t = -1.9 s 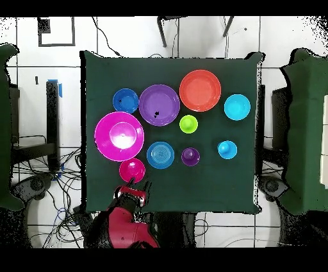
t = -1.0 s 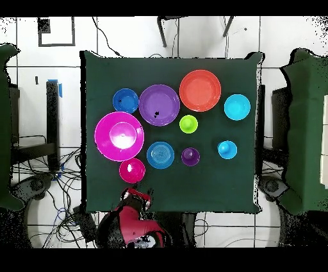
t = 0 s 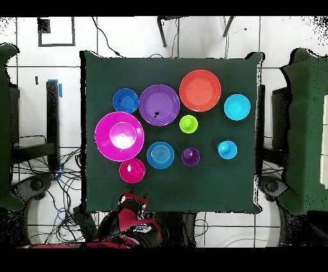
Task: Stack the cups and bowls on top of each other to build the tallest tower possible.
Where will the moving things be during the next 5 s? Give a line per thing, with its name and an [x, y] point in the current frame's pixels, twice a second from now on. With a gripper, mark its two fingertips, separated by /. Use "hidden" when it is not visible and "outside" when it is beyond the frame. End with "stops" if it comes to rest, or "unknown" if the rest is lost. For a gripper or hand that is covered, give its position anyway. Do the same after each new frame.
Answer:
gripper: [135, 188]/[144, 191] [131, 182]/[139, 186] [126, 174]/[135, 178] [129, 172]/[138, 176] [131, 173]/[140, 177] [133, 171]/[141, 175] [133, 170]/[142, 173] [132, 169]/[141, 173] [126, 169]/[135, 173] [123, 170]/[133, 175] [125, 171]/[135, 176]

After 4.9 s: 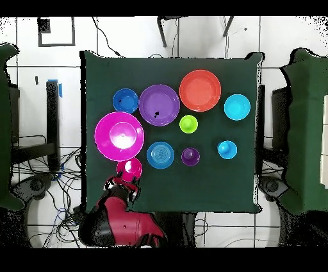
gripper: [124, 171]/[134, 175] [129, 171]/[138, 176] [135, 173]/[144, 178] [137, 176]/[145, 180] [137, 177]/[145, 181] [135, 177]/[144, 181] [135, 175]/[144, 180] [135, 174]/[144, 178] [136, 170]/[144, 174] stops

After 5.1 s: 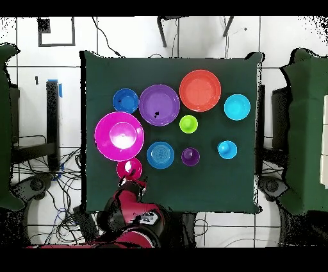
gripper: [135, 170]/[144, 174] [133, 168]/[142, 171] [135, 164]/[144, 168] [137, 164]/[146, 168] [138, 165]/[147, 169] [137, 163]/[146, 166] [143, 161]/[152, 165] [147, 161]/[156, 165] [145, 161]/[154, 164] [139, 156]/[148, 160] [138, 154]/[147, 157]

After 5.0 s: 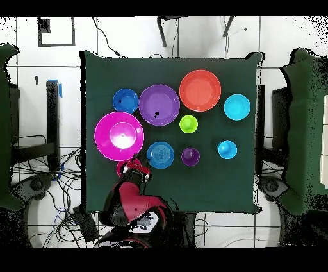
gripper: [138, 154]/[147, 158] [136, 152]/[145, 156] [136, 155]/[145, 158] [134, 157]/[143, 161] [132, 166]/[141, 170] [131, 175]/[140, 178] [133, 181]/[142, 185] [133, 189]/[141, 192] [134, 194]/[142, 197] [133, 191]/[142, 194] [132, 184]/[140, 187]

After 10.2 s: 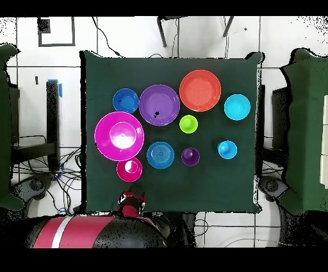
gripper: [132, 187]/[141, 191] [131, 184]/[140, 187] [129, 180]/[138, 184] [132, 176]/[141, 181] [132, 177]/[141, 182] [131, 177]/[140, 181] [130, 172]/[139, 176] [129, 167]/[138, 172] [131, 165]/[140, 170] [136, 159]/[145, 164] [137, 154]/[146, 159]

